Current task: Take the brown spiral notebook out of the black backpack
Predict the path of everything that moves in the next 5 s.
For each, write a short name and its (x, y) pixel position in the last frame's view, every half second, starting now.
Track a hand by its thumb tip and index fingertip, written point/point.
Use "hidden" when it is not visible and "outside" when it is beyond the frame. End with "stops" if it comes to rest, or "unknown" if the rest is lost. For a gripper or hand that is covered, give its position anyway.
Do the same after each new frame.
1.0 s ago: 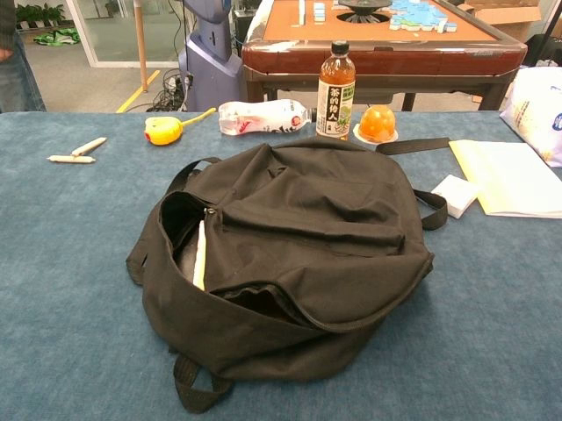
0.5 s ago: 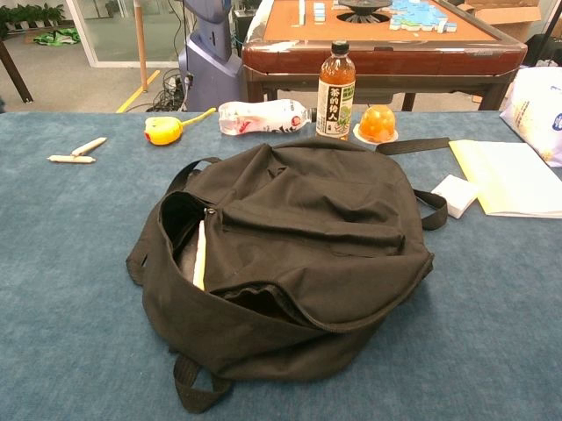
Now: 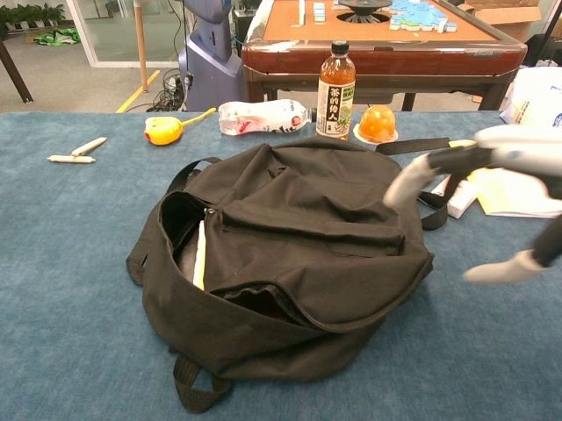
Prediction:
black backpack: (281, 261) (281, 261) (281, 260) (280, 244) (279, 230) (278, 229) stops
left robot hand: outside outside outside outside (51, 210)/(66, 203) (146, 258)/(184, 244) (181, 261)/(210, 247) (184, 253)/(208, 234) (208, 237)/(229, 219) (183, 248)/(230, 215) (177, 269)/(251, 204)
right robot hand: (465, 275)/(388, 203) (339, 302)/(276, 247) (308, 249)/(292, 232) (320, 149)/(314, 118) (331, 115)/(329, 84) (326, 112)/(325, 80) (321, 109)/(321, 76) (322, 109)/(323, 75) (325, 103)/(325, 70) (326, 111)/(326, 76) (327, 113)/(326, 78)

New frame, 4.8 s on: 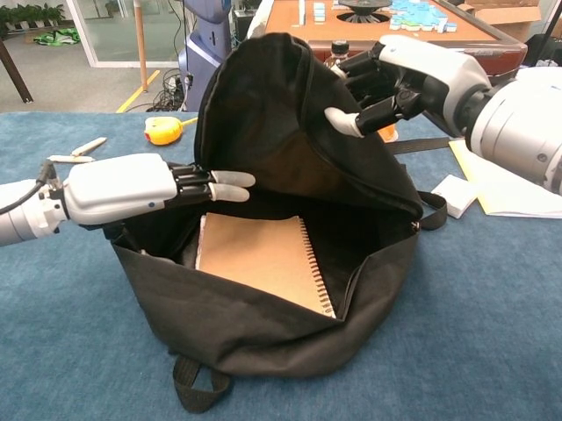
brown spiral notebook: (262, 271) (262, 271) (262, 271) (275, 272) (286, 270) (268, 251) (217, 181) (147, 98) (91, 45) (103, 73) (121, 166)
black backpack: (275, 225) (276, 227) (278, 229) (280, 229) (283, 228) (287, 226) (288, 227) (287, 236) (287, 252) (286, 259) (286, 259)
left robot hand: (176, 265)/(248, 196) (180, 275)/(256, 217) (189, 274)/(267, 216) (212, 274)/(262, 245) (232, 268)/(258, 262) (234, 229)/(250, 217) (188, 145)/(202, 128) (117, 45)/(130, 36) outside (126, 66)/(138, 53) (146, 139)/(169, 116)
right robot hand: (326, 111)/(326, 77) (328, 115)/(328, 80) (332, 118)/(331, 82) (336, 116)/(335, 82) (341, 114)/(340, 80) (347, 108)/(347, 75) (350, 110)/(351, 76) (342, 135)/(338, 100) (337, 198)/(297, 139) (413, 157)/(356, 86) outside

